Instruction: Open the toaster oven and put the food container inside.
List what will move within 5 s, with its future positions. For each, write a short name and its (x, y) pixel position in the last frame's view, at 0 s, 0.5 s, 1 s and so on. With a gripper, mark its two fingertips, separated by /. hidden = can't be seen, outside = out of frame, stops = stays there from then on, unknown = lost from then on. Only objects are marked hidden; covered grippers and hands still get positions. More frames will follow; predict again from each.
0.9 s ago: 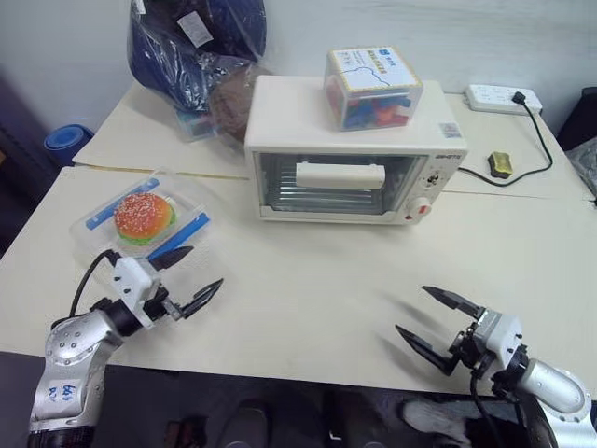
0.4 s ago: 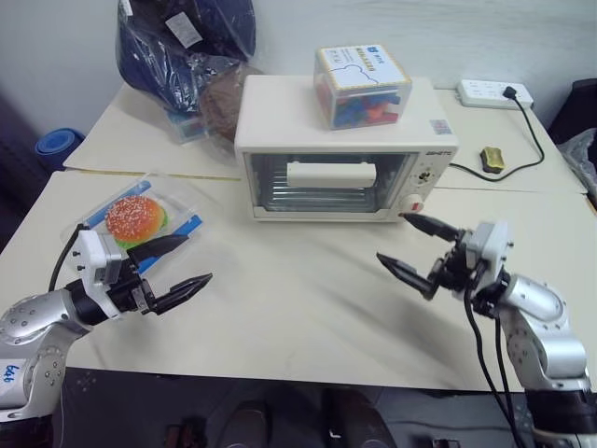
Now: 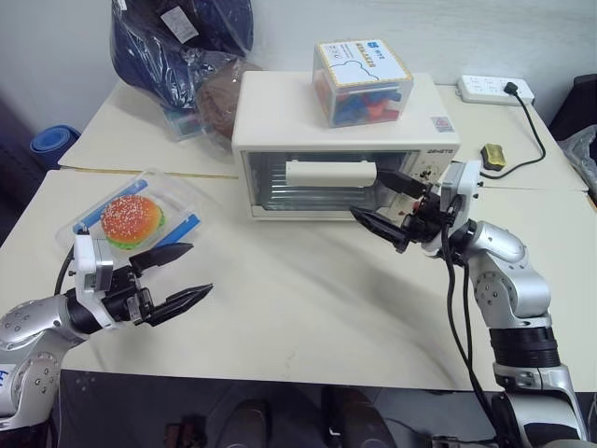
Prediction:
glass toaster oven door with white handle: (326, 182) (327, 225) (330, 233) (322, 247) (326, 253) (328, 252) (322, 251) (325, 252) (326, 251) (324, 255) (318, 254)
clear food container with blue clips and burger: (131, 231) (131, 231) (132, 231) (132, 231) (139, 229) (137, 228) (135, 230) (156, 238) (272, 231) (320, 240) (313, 236)
left gripper: (194, 245)/(214, 285) (182, 201)/(203, 225) (273, 210)/(275, 214) (237, 234)/(247, 243) (110, 273)/(116, 283) (68, 268)/(70, 274) (93, 250)/(94, 254) (110, 242)/(110, 246) (222, 216)/(222, 219) (273, 217)/(272, 221) (215, 234)/(219, 239)
right gripper: (371, 172)/(349, 207) (366, 243)/(350, 290) (372, 259)/(354, 303) (415, 235)/(390, 277) (397, 227)/(376, 276) (382, 228)/(364, 284) (393, 233)/(370, 288) (412, 249)/(389, 299) (438, 273)/(413, 318) (442, 272)/(409, 315) (393, 317)/(386, 345)

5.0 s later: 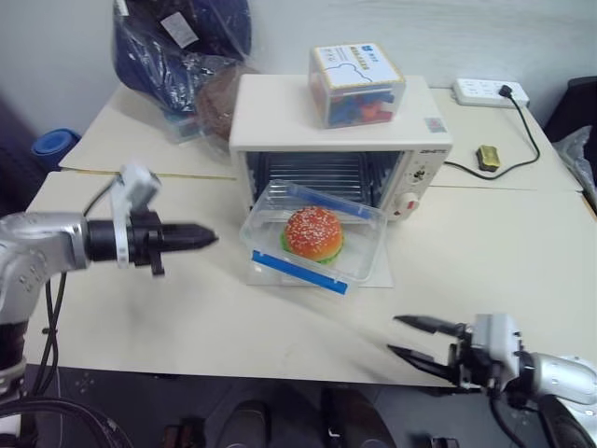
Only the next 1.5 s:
clear food container with blue clips and burger: (313, 236) (321, 217) (325, 202) (329, 187)
left gripper: (215, 234)/(219, 239) (283, 255)/(284, 259) (248, 247)/(253, 268) (213, 239)/(223, 278)
right gripper: (393, 317)/(386, 345) (346, 259)/(348, 262) (380, 266)/(382, 269) (415, 274)/(416, 277)

